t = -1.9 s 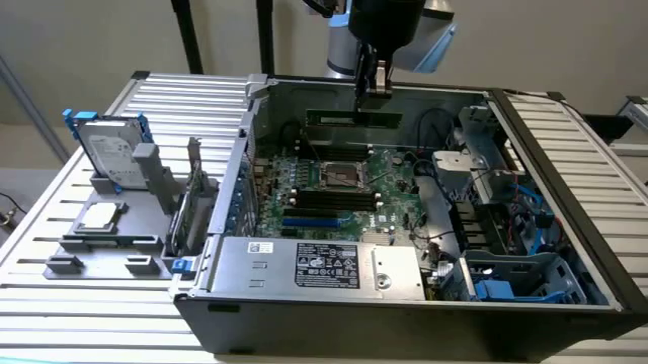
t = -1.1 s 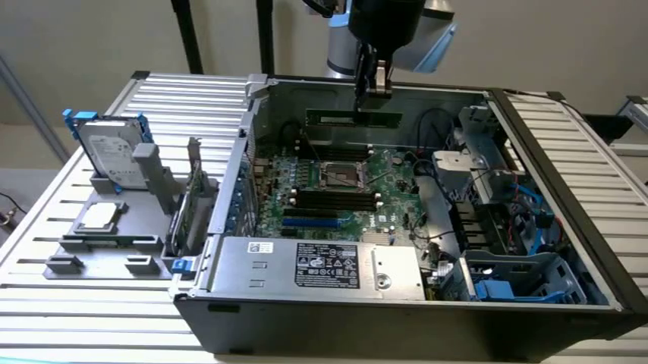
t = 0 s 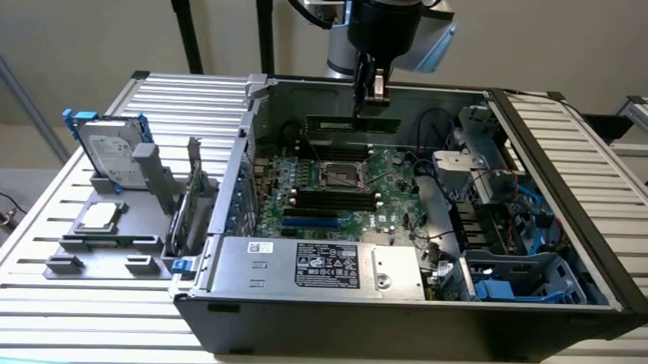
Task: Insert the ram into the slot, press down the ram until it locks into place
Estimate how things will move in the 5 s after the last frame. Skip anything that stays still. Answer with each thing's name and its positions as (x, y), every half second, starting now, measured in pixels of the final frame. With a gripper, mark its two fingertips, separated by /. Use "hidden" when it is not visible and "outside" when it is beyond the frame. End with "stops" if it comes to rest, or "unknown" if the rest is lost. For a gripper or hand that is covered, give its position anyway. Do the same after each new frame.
green RAM stick: (352, 124) (351, 130) (349, 135) (349, 141) (348, 146) (347, 152) (347, 156) (346, 160) (345, 163) (344, 166) (344, 170)
gripper: (359, 120)/(360, 121) (358, 125)/(358, 126) (357, 130)/(357, 131) (356, 135)/(356, 136) (355, 140)/(355, 141) (353, 145)/(354, 147) (352, 150)/(352, 151) (351, 154)/(351, 156) (350, 158)/(350, 159) (349, 161)/(349, 162) (348, 163)/(349, 165)

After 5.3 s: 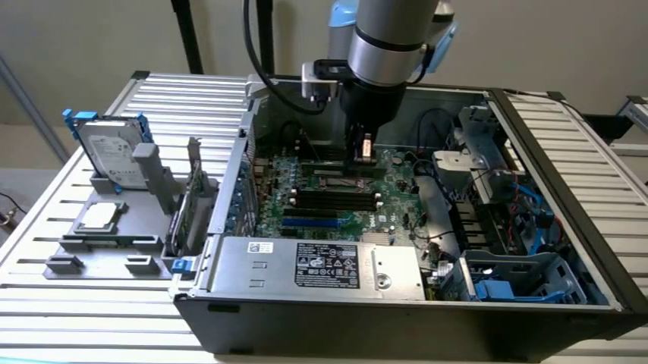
green RAM stick: (343, 172) (343, 175) (342, 178) (341, 181) (341, 183) (340, 185) (340, 186) (339, 188) (338, 190) stops
gripper: (348, 165)/(348, 166) (347, 168)/(347, 169) (346, 170)/(347, 172) (345, 173)/(345, 175) (344, 176)/(344, 177) (343, 177)/(344, 179) (343, 179)/(343, 180) (344, 180)/(344, 181) stops

